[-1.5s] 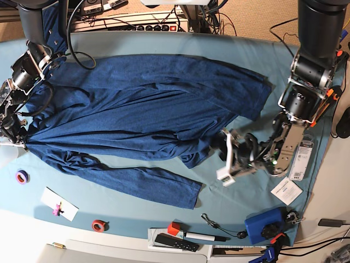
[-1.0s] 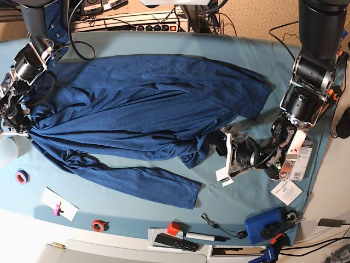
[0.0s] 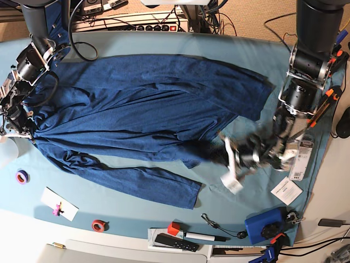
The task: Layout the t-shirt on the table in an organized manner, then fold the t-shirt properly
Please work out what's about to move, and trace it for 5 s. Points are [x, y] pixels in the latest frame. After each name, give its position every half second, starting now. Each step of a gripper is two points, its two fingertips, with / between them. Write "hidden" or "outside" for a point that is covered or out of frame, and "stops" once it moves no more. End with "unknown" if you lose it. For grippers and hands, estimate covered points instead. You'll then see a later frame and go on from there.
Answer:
blue long-sleeve t-shirt: [143, 118] [146, 120] [149, 122] [151, 125] [149, 125] stops
robot's left gripper: [210, 163]/[210, 162] [266, 196]/[266, 195] [293, 183]/[293, 183] [256, 201]/[256, 201] [258, 201]/[257, 201] [264, 192]/[250, 190] [277, 143]/[268, 141] [280, 115]/[271, 113] [277, 100]/[270, 98] [269, 86]/[262, 83] [251, 90]/[244, 87]
robot's right gripper: [35, 137]/[35, 136] [45, 151]/[44, 151] [51, 157]/[51, 157] [47, 155]/[47, 155] [37, 152]/[37, 151] [36, 158]/[30, 151] [29, 143]/[27, 138] [39, 115]/[38, 111] [46, 112]/[43, 110] [64, 108]/[61, 107] [67, 95]/[62, 93]

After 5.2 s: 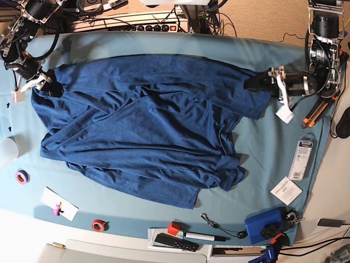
blue long-sleeve t-shirt: [148, 124] [151, 122] [155, 119] [156, 118] stops
robot's left gripper: [250, 88]/[245, 86] [252, 85]/[251, 84] [265, 70]/[265, 69] [275, 59]/[275, 58] [276, 60]/[275, 60] [276, 61]/[275, 60] [276, 61]/[275, 61] [276, 61]/[275, 61] [276, 61]/[275, 61] [276, 62]/[275, 62] [282, 78]/[276, 75]
robot's right gripper: [64, 92]/[58, 89] [64, 92]/[57, 89] [70, 93]/[64, 90] [72, 92]/[67, 90] [47, 97]/[43, 94] [31, 96]/[28, 90] [51, 99]/[46, 93] [47, 88]/[47, 88] [40, 76]/[40, 76] [41, 76]/[39, 75] [24, 86]/[19, 81]

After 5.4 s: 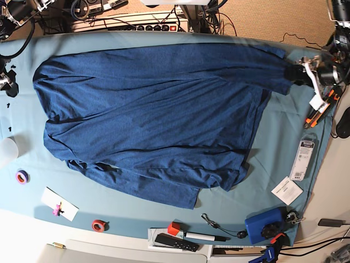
robot's left gripper: [293, 83]/[286, 79] [312, 108]/[304, 105] [312, 146]/[304, 143] [306, 143]/[297, 140] [288, 151]/[280, 147] [216, 152]/[210, 144] [147, 155]/[141, 145] [129, 143]/[123, 134] [134, 143]/[129, 134] stops
robot's right gripper: [19, 93]/[15, 89] [15, 109]/[11, 104] [41, 138]/[33, 136] [41, 132]/[33, 130] [31, 119]/[27, 117] [46, 106]/[43, 104] [52, 104]/[48, 103] [46, 85]/[42, 83] [38, 88]/[33, 83] [43, 90]/[40, 85] [46, 81]/[45, 81]

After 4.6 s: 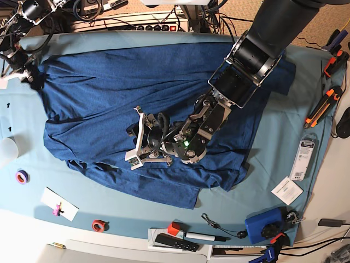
robot's left gripper: [134, 143]/[129, 134] [136, 143]/[131, 134] [136, 143]/[130, 134] [136, 143]/[131, 133] [136, 143]/[131, 133] [137, 143]/[131, 133] [138, 142]/[132, 133] [142, 142]/[136, 133] stops
robot's right gripper: [44, 87]/[42, 85] [43, 80]/[43, 79] [34, 75]/[33, 74] [22, 92]/[18, 87] [32, 127]/[27, 123] [56, 143]/[49, 142] [60, 152]/[59, 152] [56, 147]/[44, 146] [63, 134]/[62, 134] [55, 169]/[55, 169] [60, 169]/[48, 167]

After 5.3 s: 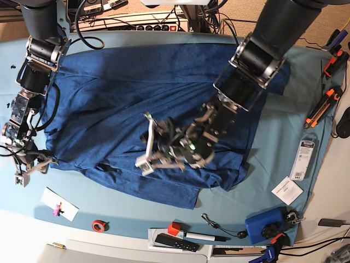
robot's left gripper: [149, 150]/[143, 141] [169, 157]/[159, 146] [169, 157]/[159, 146] [169, 157]/[159, 146] [170, 158]/[160, 147] [195, 196]/[182, 191] [267, 191]/[255, 190] [258, 176]/[247, 177] [246, 179]/[235, 180] [243, 177]/[231, 176] [236, 173]/[226, 173]
robot's right gripper: [50, 167]/[38, 164] [43, 151]/[34, 146] [64, 154]/[57, 149] [56, 153]/[48, 146] [67, 156]/[61, 151] [66, 152]/[65, 151] stops

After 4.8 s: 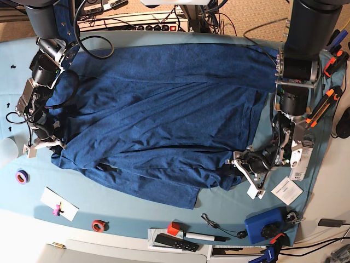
blue long-sleeve t-shirt: [153, 116] [153, 116] [152, 114] [153, 112] [153, 111] [152, 108] [151, 105] [151, 102] stops
robot's left gripper: [237, 174]/[225, 174] [232, 173]/[231, 173] [229, 178]/[228, 178] [237, 167]/[236, 167] [247, 171]/[247, 171] [258, 165]/[258, 165] [254, 139]/[253, 138] [263, 141]/[263, 141] [267, 132]/[260, 130] [303, 187]/[295, 185] [303, 182]/[295, 180]
robot's right gripper: [66, 150]/[66, 150] [67, 152]/[66, 151] [55, 157]/[54, 156] [61, 142]/[60, 141] [54, 141]/[54, 141] [51, 128]/[51, 128] [50, 112]/[50, 112] [48, 105]/[47, 105] [51, 105]/[43, 104] [41, 140]/[33, 138] [72, 147]/[62, 145]

